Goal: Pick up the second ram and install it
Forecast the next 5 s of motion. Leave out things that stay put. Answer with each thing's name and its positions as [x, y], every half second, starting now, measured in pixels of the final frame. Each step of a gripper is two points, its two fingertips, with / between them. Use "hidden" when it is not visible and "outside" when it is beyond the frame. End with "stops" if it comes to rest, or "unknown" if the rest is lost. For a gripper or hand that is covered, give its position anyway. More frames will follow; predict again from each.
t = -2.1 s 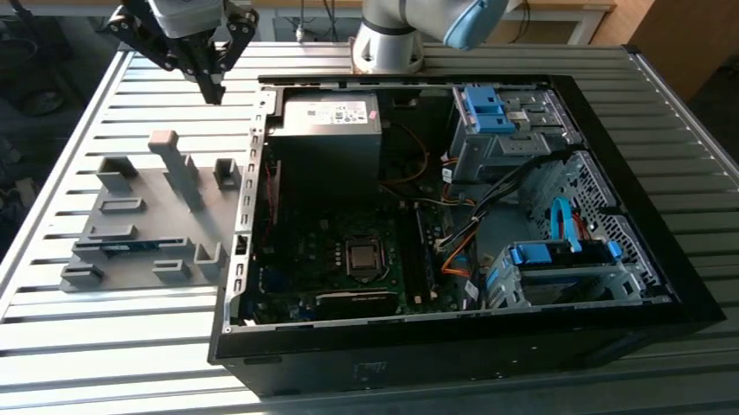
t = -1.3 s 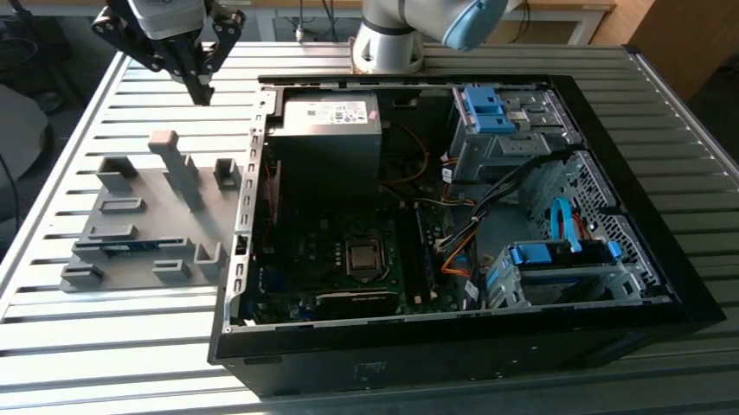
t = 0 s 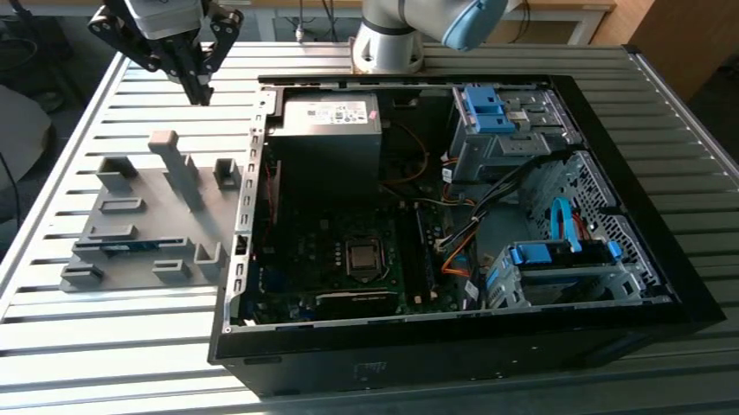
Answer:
gripper: [205, 101]/[204, 101] [211, 102]/[198, 101] [210, 102]/[197, 101] [208, 102]/[199, 101] [204, 102]/[199, 102] [201, 102]/[196, 102] [198, 102]/[195, 102] [194, 102]/[194, 102] [192, 102]/[191, 102] stops

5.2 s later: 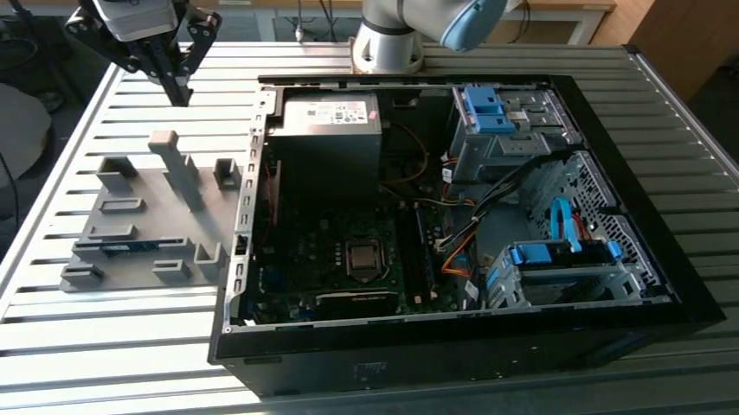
gripper: [185, 103]/[185, 103] [181, 103]/[181, 103] [177, 103]/[177, 103] [174, 103]/[174, 103] [169, 103]/[168, 103] [162, 103]/[162, 103] [156, 103]/[156, 103] [149, 103]/[148, 103] [142, 103]/[141, 103] [136, 103]/[136, 103] [131, 103]/[131, 103]

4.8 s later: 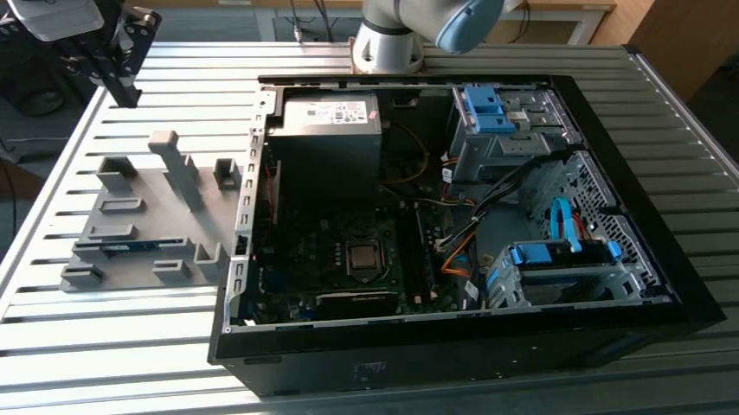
gripper: [133, 103]/[133, 103] [128, 103]/[128, 103] [125, 104]/[124, 104] [119, 104]/[119, 104] [110, 104]/[110, 104] [99, 105]/[99, 105] [88, 106]/[88, 106] [80, 110]/[80, 110] [75, 111]/[75, 111] stops

